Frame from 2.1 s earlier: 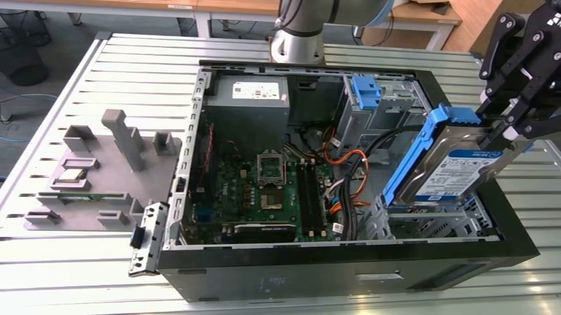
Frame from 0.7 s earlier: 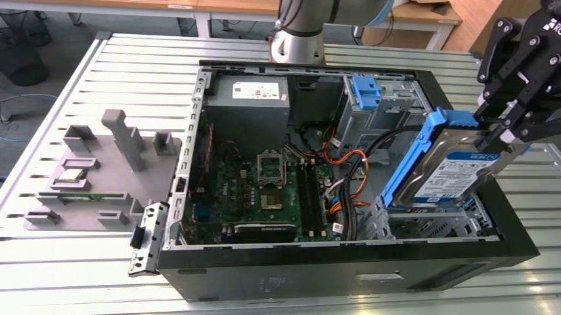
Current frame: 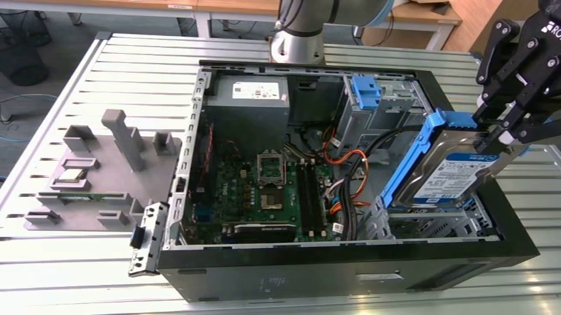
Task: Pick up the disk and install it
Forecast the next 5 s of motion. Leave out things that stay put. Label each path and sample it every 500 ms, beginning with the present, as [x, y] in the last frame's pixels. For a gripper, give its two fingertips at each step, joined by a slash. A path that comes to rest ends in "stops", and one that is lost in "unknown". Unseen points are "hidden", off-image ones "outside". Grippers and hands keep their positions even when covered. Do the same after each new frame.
hard drive in blue caddy: [453, 168] [453, 169] [452, 171] [450, 172] [447, 175] [444, 178] [441, 183] [437, 187] [434, 192] [431, 195] [428, 199]
black robot gripper: [479, 152]/[469, 136] [478, 153]/[468, 138] [477, 155]/[467, 139] [474, 157]/[465, 142] [470, 161]/[461, 146] [466, 165]/[457, 150] [462, 170]/[452, 154] [457, 175]/[448, 159] [452, 179]/[444, 164] [449, 183]/[440, 168] [445, 188]/[437, 172]

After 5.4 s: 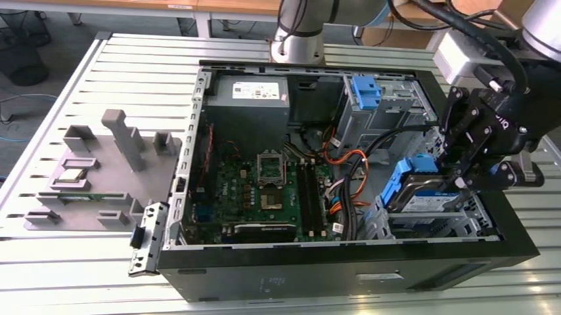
hard drive in blue caddy: [425, 201] [422, 206] [420, 209] [418, 211] [418, 211] [418, 211] [409, 223] [406, 227] stops
black robot gripper: [442, 191]/[434, 175] [437, 196]/[430, 180] [434, 199]/[427, 184] [432, 202]/[425, 186] [432, 202]/[425, 186] [432, 202]/[425, 186] [433, 204]/[423, 182] stops

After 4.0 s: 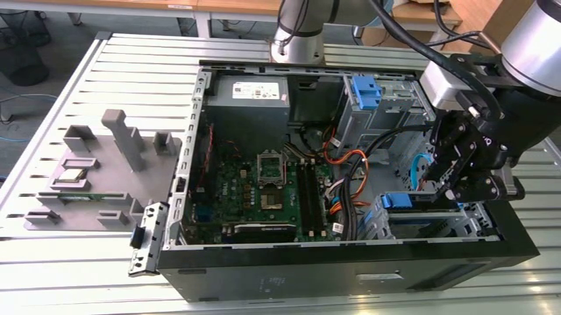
black robot gripper: [433, 205]/[422, 180] [432, 206]/[420, 181] [430, 207]/[419, 182] [428, 200]/[423, 190] [426, 197]/[424, 192] [425, 195]/[423, 192] [424, 196]/[422, 193] [423, 198]/[421, 194] [420, 201]/[418, 198] stops

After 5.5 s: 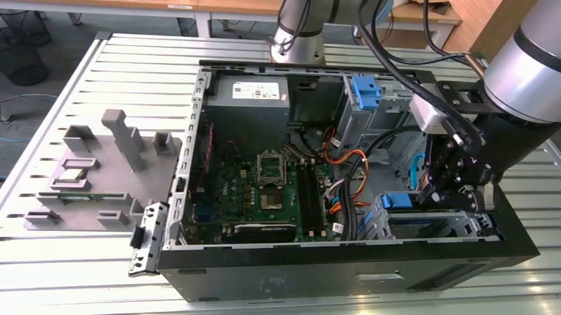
black robot gripper: [417, 204]/[415, 200] [417, 204]/[415, 201] [416, 205]/[415, 201] [416, 205]/[415, 201] [416, 205]/[415, 201] [421, 200]/[419, 196] [426, 195]/[424, 191] [430, 192]/[428, 188] stops

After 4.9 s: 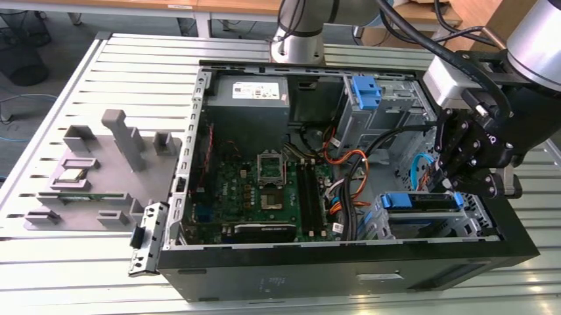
black robot gripper: [429, 192]/[427, 188] [431, 197]/[424, 182] [433, 200]/[423, 179] [435, 201]/[422, 177] [436, 200]/[424, 175] [437, 198]/[425, 174] [438, 196]/[426, 172] [439, 194]/[427, 171] [438, 191]/[425, 167] [436, 187]/[424, 164] [434, 184]/[423, 160]

